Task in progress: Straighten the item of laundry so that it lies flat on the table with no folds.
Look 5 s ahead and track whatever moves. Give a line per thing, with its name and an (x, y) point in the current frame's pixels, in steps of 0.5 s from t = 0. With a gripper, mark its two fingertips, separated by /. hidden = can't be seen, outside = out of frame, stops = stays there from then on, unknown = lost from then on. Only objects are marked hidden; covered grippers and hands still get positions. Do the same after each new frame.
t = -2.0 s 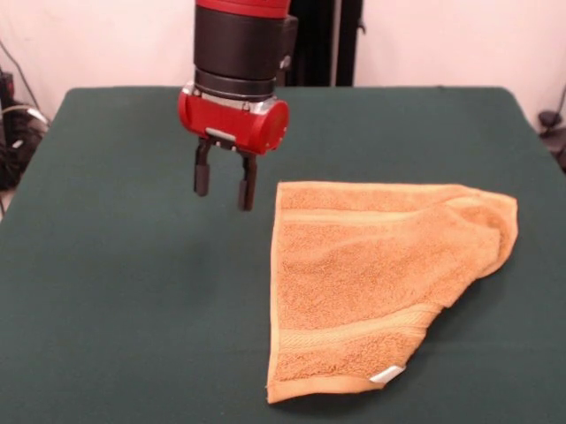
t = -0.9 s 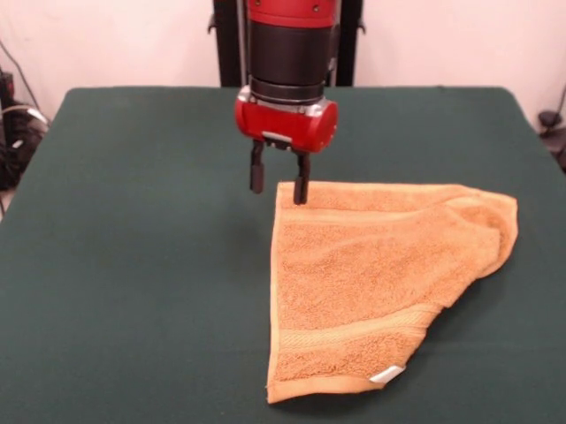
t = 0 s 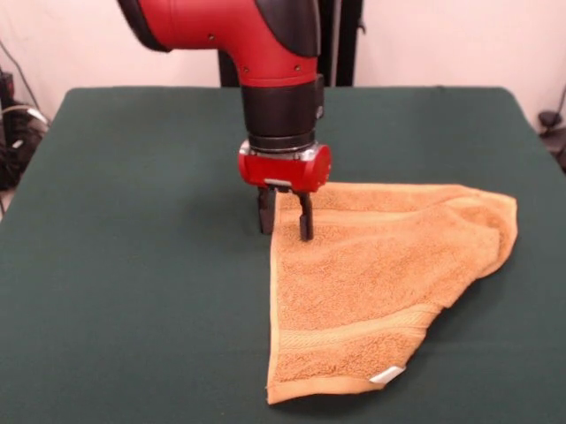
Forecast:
orange towel: (371, 269) (371, 269) (370, 269) (367, 268) (327, 243) (236, 191) (152, 163) (147, 126) (161, 88) (170, 82) (197, 110)
gripper: (304, 238)/(275, 233) (305, 235)/(276, 232) (285, 235)/(285, 235) (285, 233)/(285, 233) (276, 161)/(276, 161) (184, 66)/(184, 66) (95, 43)/(95, 43) (137, 2)/(137, 2) outside outside outside

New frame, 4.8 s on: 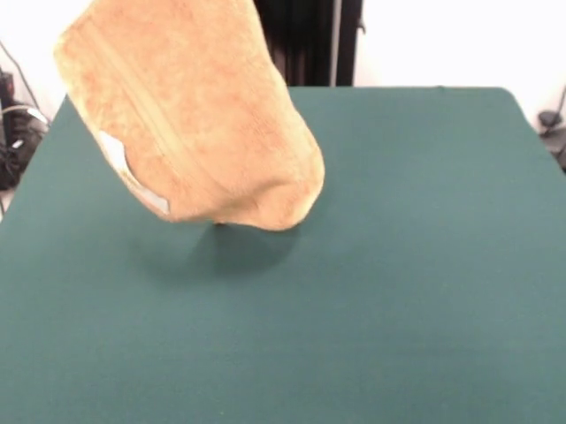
orange towel: (190, 102) (209, 122) (248, 128) (268, 85) (305, 172) (299, 336) stops
gripper: outside outside outside outside outside outside outside outside (181, 48)/(136, 40) (149, 118)/(111, 109) (185, 139)/(145, 130)

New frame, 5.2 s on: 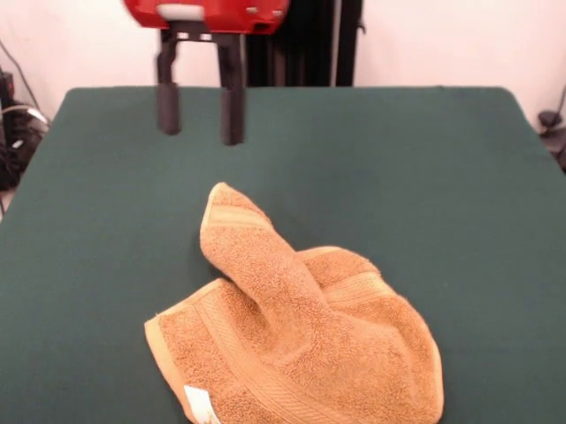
gripper: (242, 141)/(196, 133) (277, 148)/(229, 141) (253, 151)/(208, 143) (169, 187)/(132, 175) (197, 237)/(161, 227) (262, 253)/(224, 244) (286, 250)/(247, 242) (308, 264)/(270, 257) (362, 283)/(324, 276) (429, 286)/(389, 278) (448, 310)/(406, 301)

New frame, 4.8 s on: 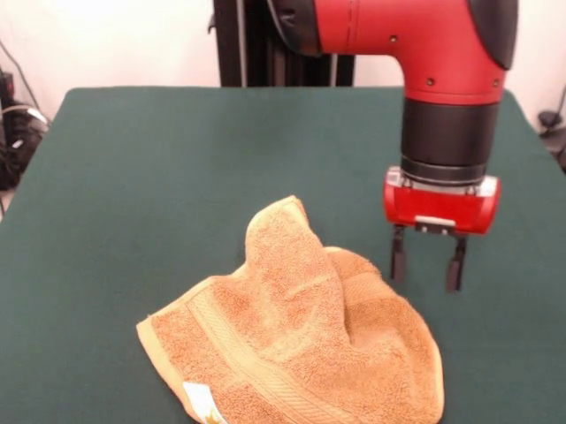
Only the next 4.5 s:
orange towel: (300, 341) (300, 341) (273, 333) stops
gripper: (450, 291)/(408, 283) (418, 339)/(376, 327) (336, 364)/(298, 348) (332, 354)/(294, 338) (348, 305)/(307, 290) (379, 258)/(335, 246) (378, 256)/(333, 243) (363, 275)/(323, 261) (357, 296)/(321, 282) (367, 320)/(333, 307)

